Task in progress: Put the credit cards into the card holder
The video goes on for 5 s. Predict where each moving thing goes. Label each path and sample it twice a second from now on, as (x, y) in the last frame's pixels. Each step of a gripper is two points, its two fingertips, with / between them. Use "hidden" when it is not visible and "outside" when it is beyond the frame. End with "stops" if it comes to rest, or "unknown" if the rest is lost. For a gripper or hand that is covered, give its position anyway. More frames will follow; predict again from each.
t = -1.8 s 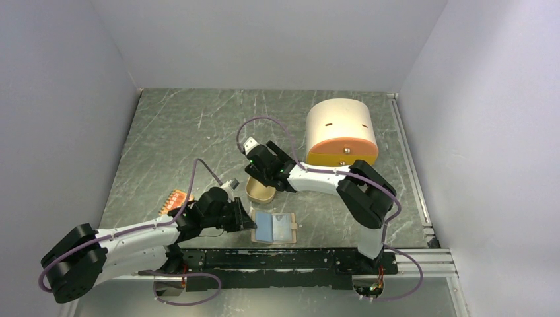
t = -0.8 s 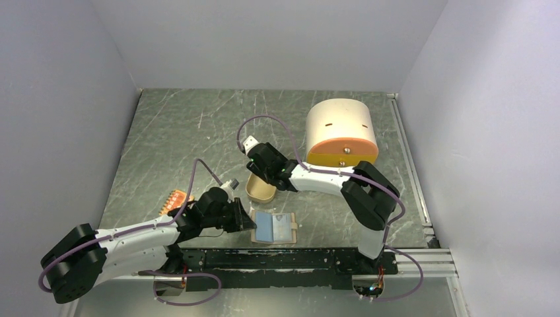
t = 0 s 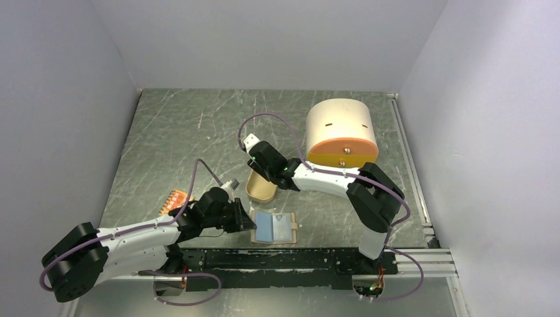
grey credit card with black stripe: hidden hidden hidden hidden hidden hidden hidden hidden hidden (266, 174) (279, 204)
robot's right gripper: (267, 168)/(275, 159) (264, 170)/(275, 158) (264, 173)/(277, 156) (267, 169)/(276, 157) (268, 166)/(273, 159) (267, 163)/(271, 158) (267, 163)/(269, 159) (266, 164)/(267, 163) (263, 163)/(263, 163) (263, 173)/(263, 172) (277, 208)/(277, 208)

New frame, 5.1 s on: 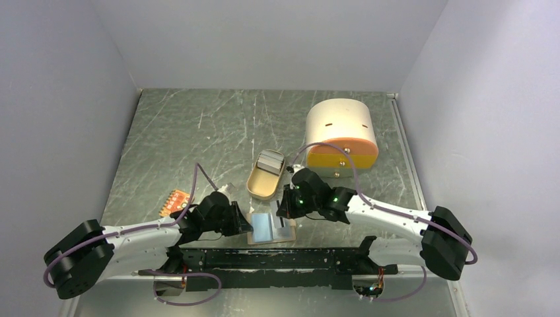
grey credit card with black stripe: (283, 214) (283, 220) (283, 221) (283, 222) (283, 224) (284, 226) (284, 227) (283, 228) stops
robot's right gripper: (277, 213)/(278, 213) (280, 219)/(280, 219) (276, 220)/(277, 220) (278, 222)/(279, 222) (276, 224)/(277, 224) (275, 226)/(276, 226) (278, 225)/(278, 225) (277, 227)/(277, 227) (273, 228)/(274, 229) (275, 221)/(282, 222) (277, 224)/(285, 225)

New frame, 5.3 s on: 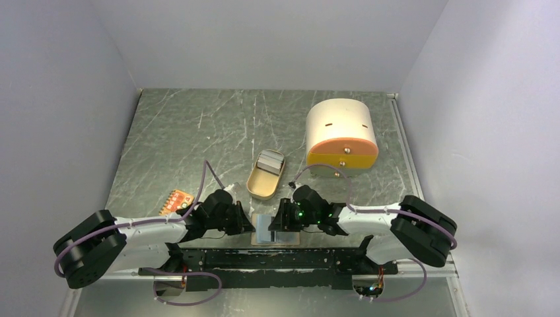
robot's left gripper: (254, 229)/(255, 229) (254, 227)/(256, 227) (255, 229)/(257, 228) (257, 224)/(260, 224) (262, 226)/(263, 226) (261, 225)/(261, 225) (263, 224)/(263, 224) (267, 224)/(268, 224) stops

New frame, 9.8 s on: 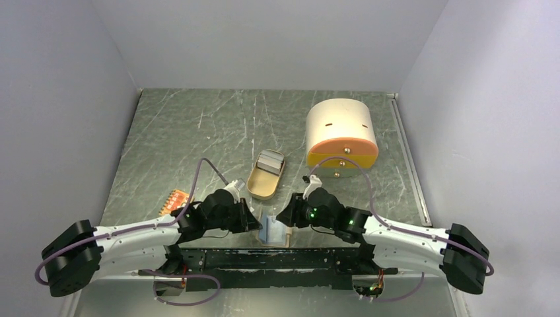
robot's left gripper: (261, 226)/(261, 226) (252, 225)/(257, 224) (251, 226)/(259, 225) (256, 226)/(258, 226) (251, 226)/(253, 226) stops
robot's right gripper: (277, 217)/(284, 216) (269, 211)/(276, 210) (272, 181)/(282, 178) (261, 166)/(275, 157) (266, 170)/(279, 155) (268, 168)/(280, 152) (271, 163)/(281, 150) (272, 162)/(280, 152) (273, 160)/(278, 154) (274, 160)/(276, 157) (270, 161)/(270, 161)

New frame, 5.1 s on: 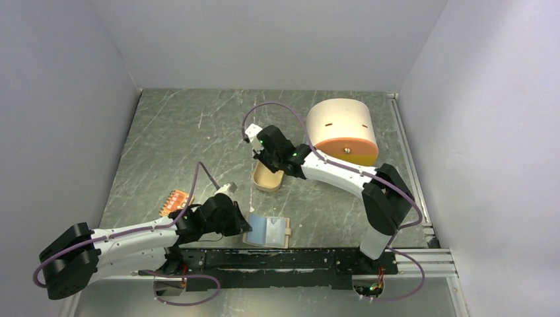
grey credit card with black stripe: hidden (274, 171) (275, 204) (274, 212) (273, 220) (272, 222) (273, 225) stops
robot's right gripper: (269, 161)/(269, 161) (275, 173)/(275, 173) (275, 204)/(275, 204) (274, 215)/(274, 215) (273, 218)/(273, 218) (273, 221)/(273, 221) (274, 224)/(274, 224) (272, 225)/(272, 226) (271, 224)/(275, 226) (272, 224)/(277, 226) (276, 225)/(277, 225)

